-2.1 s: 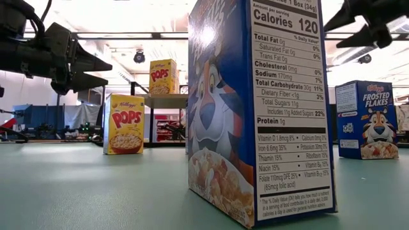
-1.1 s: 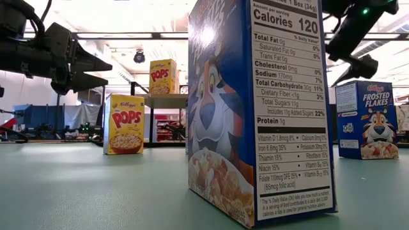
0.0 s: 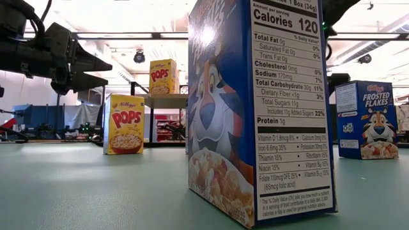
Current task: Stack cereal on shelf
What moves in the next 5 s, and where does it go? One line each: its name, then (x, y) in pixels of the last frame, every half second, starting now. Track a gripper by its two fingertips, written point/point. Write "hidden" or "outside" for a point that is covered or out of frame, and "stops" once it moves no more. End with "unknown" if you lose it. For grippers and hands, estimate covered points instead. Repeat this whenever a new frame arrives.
robot's right gripper: (288, 105)/(316, 110) (288, 114)/(315, 119) (292, 115)/(311, 118) (303, 113)/(313, 115) (310, 89)/(320, 91) (315, 61)/(325, 64) (286, 37)/(293, 42) (249, 37)/(252, 41) (220, 45)/(222, 47) (215, 49)/(217, 51) (213, 50)/(214, 52)

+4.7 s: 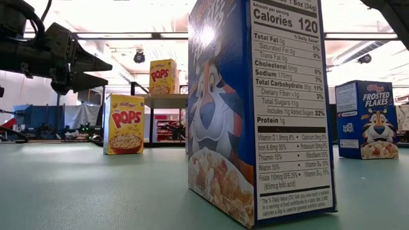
robot's right gripper: (215, 49)/(217, 51) (213, 49)/(214, 51) (213, 53)/(213, 55) (212, 54)/(212, 55) (211, 54)/(211, 56) (207, 57)/(207, 58) (203, 58)/(204, 58) (203, 59)/(203, 59) (202, 60)/(203, 60) (203, 62)/(204, 62) (199, 63)/(200, 62)

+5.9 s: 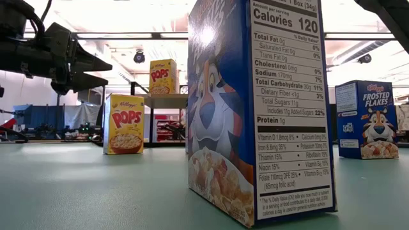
robot's right gripper: (198, 62)/(199, 61) (197, 60)/(200, 60) (198, 49)/(202, 51) (208, 40)/(208, 46) (209, 56)/(204, 63) (197, 81)/(191, 85) (196, 96)/(190, 97) (198, 98)/(191, 99) (197, 99)/(194, 101) (215, 77)/(212, 81) (239, 42)/(237, 46)

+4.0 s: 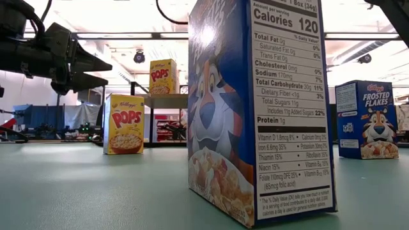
robot's right gripper: (197, 99)/(194, 101) (215, 77)/(212, 81) (239, 42)/(237, 46) (241, 49)/(241, 51) (236, 66)/(236, 65) (234, 74)/(234, 74) (237, 78)/(236, 79) (237, 79)/(236, 80) (238, 71)/(238, 73) (244, 57)/(245, 59) (258, 55)/(264, 61)

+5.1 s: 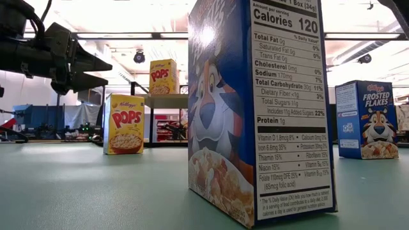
blue Frosted Flakes box: (258, 97) (258, 97) (258, 97) (258, 97) (258, 97) (263, 96) (268, 95) (278, 93) (284, 92) (282, 92) (281, 91)
robot's right gripper: (258, 56)/(265, 63) (256, 58)/(267, 68) (232, 35)/(259, 58) outside/(251, 36) outside/(244, 23) outside/(245, 27) outside/(275, 68) outside/(270, 68) (206, 1)/(271, 63) (211, 6)/(265, 57) (217, 10)/(252, 46)

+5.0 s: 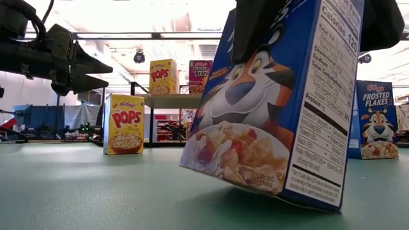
blue Frosted Flakes box: (281, 91) (281, 45) (274, 34) (263, 46) (251, 63) (245, 72) (243, 75) stops
robot's right gripper: (217, 10)/(252, 46) outside/(260, 20) (259, 7)/(260, 15) (254, 38)/(253, 39) (246, 57)/(245, 57) (240, 72)/(239, 71) (238, 72)/(236, 71) (238, 72)/(236, 71) (239, 72)/(237, 72) stops

